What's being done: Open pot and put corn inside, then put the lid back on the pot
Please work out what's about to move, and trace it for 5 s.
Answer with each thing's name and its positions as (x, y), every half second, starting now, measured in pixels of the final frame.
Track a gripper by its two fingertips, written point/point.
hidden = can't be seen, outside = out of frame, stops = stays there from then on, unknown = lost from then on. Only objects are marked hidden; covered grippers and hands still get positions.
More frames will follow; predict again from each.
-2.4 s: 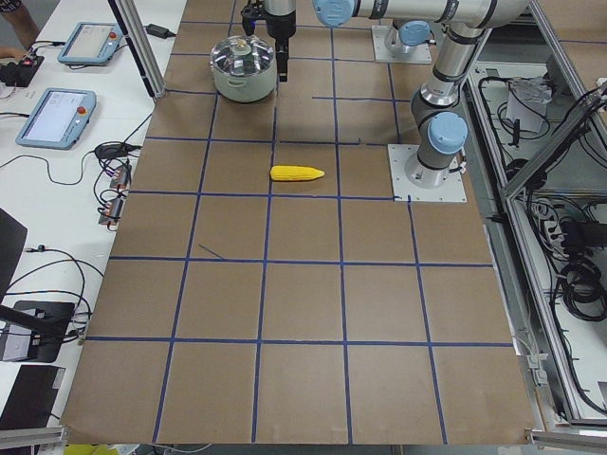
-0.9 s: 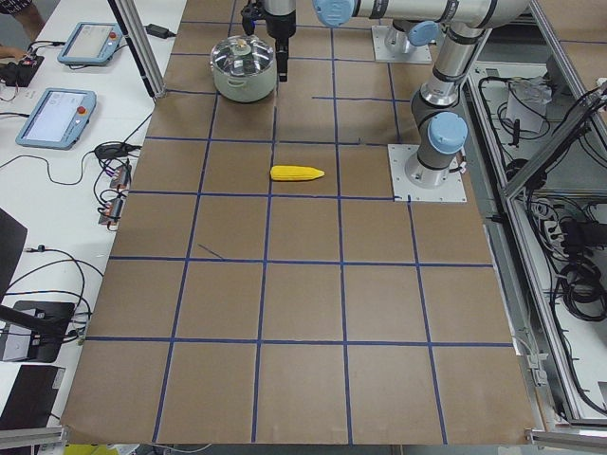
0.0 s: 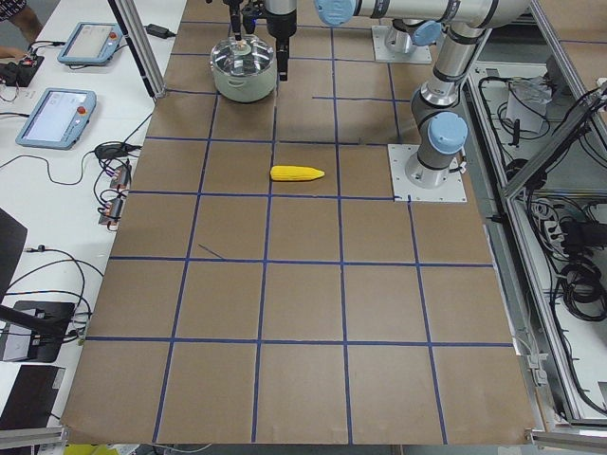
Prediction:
glass pot lid: (242, 55) (242, 55) (242, 55) (242, 53) (244, 42) (255, 14) (269, 3) stops
yellow corn cob: (296, 173) (296, 173) (296, 173) (296, 173) (296, 173) (296, 173) (296, 173) (296, 173) (296, 173) (294, 170) (275, 137)
robot's left gripper: (284, 82)/(285, 62) (284, 82)/(285, 62) (284, 82)/(285, 62) (284, 82)/(285, 62) (284, 81)/(285, 61) (288, 95)/(288, 75) (285, 135)/(287, 115) (285, 168)/(288, 148) (287, 182)/(289, 161) (285, 179)/(286, 170) (269, 159)/(271, 150)
robot's right gripper: (240, 44)/(240, 30) (242, 52)/(242, 39) (243, 55)/(243, 43) (242, 53)/(242, 45) (244, 42)/(244, 34) (258, 10)/(258, 3) outside stops

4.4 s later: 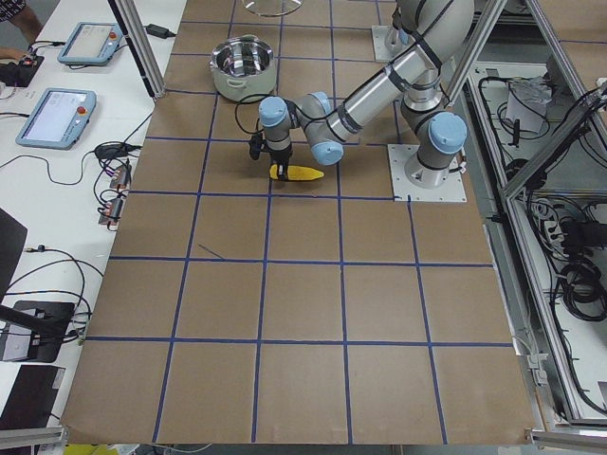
glass pot lid: (272, 2) (272, 2) (272, 2) hidden hidden hidden hidden hidden hidden hidden (243, 53)
yellow corn cob: (296, 173) (277, 141) (258, 108) (247, 86) (243, 73) (239, 59) (239, 64) stops
robot's left gripper: (286, 180)/(287, 169) (272, 163)/(273, 154) (248, 118)/(249, 109) (233, 72)/(235, 65) (227, 56)/(228, 51) (230, 60)/(232, 55) (230, 69)/(233, 57) (224, 68)/(228, 51) (240, 77)/(243, 58) (269, 84)/(271, 66) (284, 80)/(286, 62)
robot's right gripper: outside outside outside outside outside outside outside outside (257, 15)/(257, 7) (245, 42)/(244, 34) (243, 52)/(242, 44)

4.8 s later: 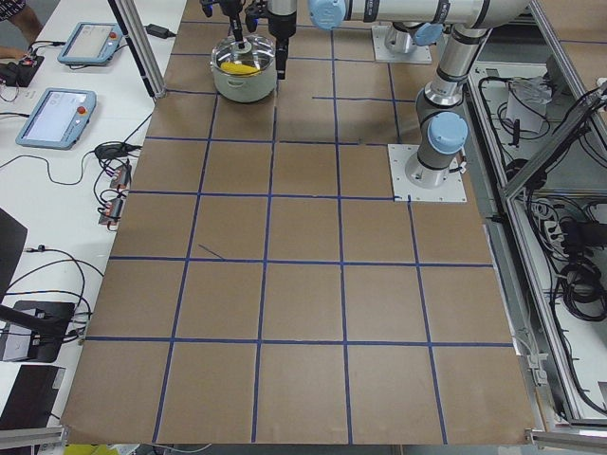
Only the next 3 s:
robot's right gripper: (244, 51)/(243, 43) (241, 53)/(240, 45) (239, 50)/(238, 41) (239, 46)/(237, 32) (254, 16)/(252, 2) outside outside

